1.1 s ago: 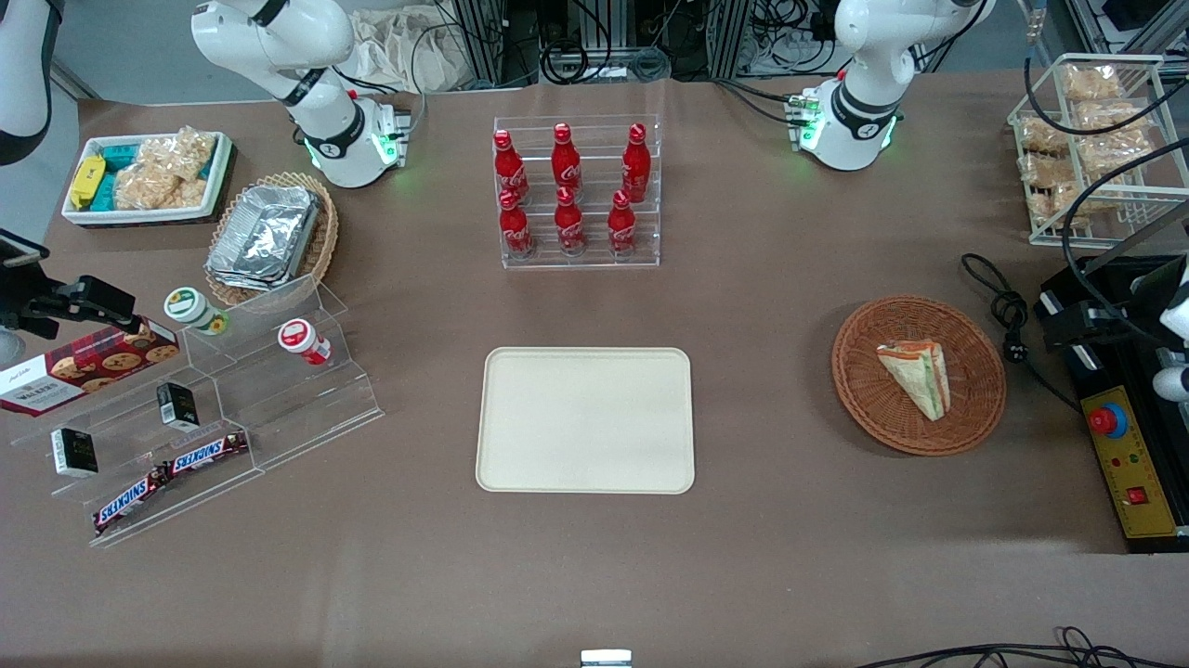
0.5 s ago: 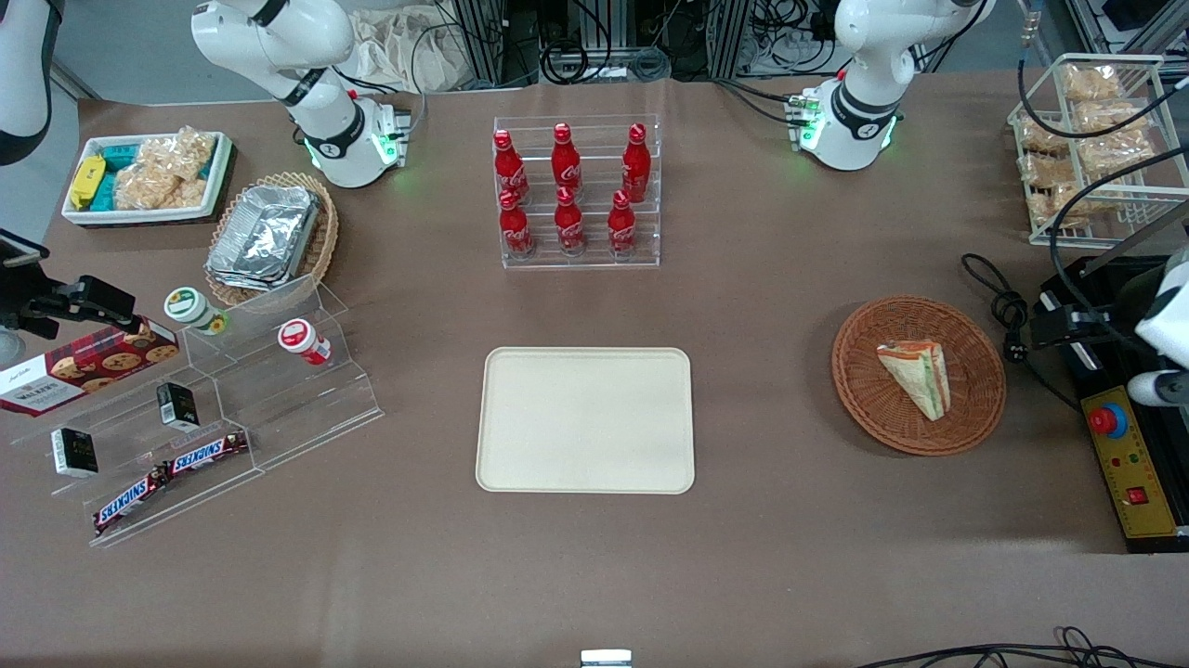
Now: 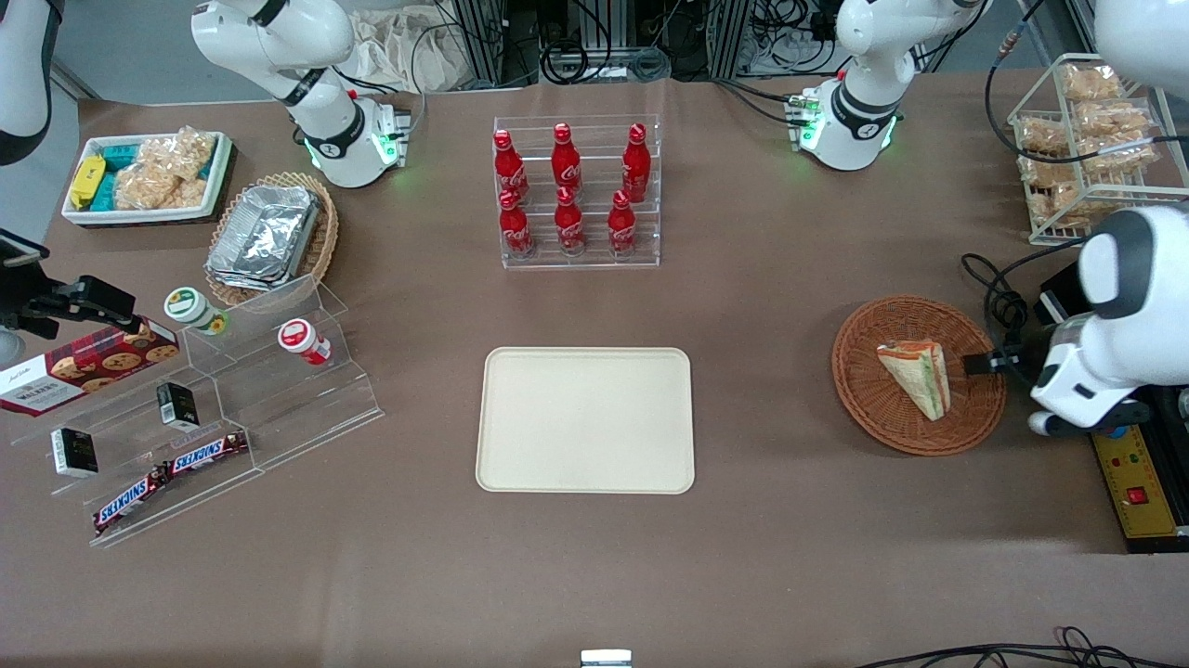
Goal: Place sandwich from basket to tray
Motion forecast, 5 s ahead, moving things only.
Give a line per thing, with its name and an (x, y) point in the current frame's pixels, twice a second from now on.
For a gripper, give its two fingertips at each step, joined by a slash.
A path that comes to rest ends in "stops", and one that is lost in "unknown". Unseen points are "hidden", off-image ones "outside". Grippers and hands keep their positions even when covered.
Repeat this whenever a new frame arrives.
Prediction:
wrapped triangular sandwich: (920, 375) (917, 375) (928, 374) (955, 374) (983, 373) (858, 392) hidden hidden hidden hidden (663, 423)
gripper: (966, 370)/(1022, 358) (923, 399)/(966, 374) (905, 396)/(939, 375) (919, 383)/(933, 375) (981, 379)/(992, 374) (854, 393)/(865, 392) (714, 413)/(724, 414) (674, 421)/(683, 422) (651, 424)/(671, 425) (661, 418)/(713, 419) (796, 412)/(860, 402)

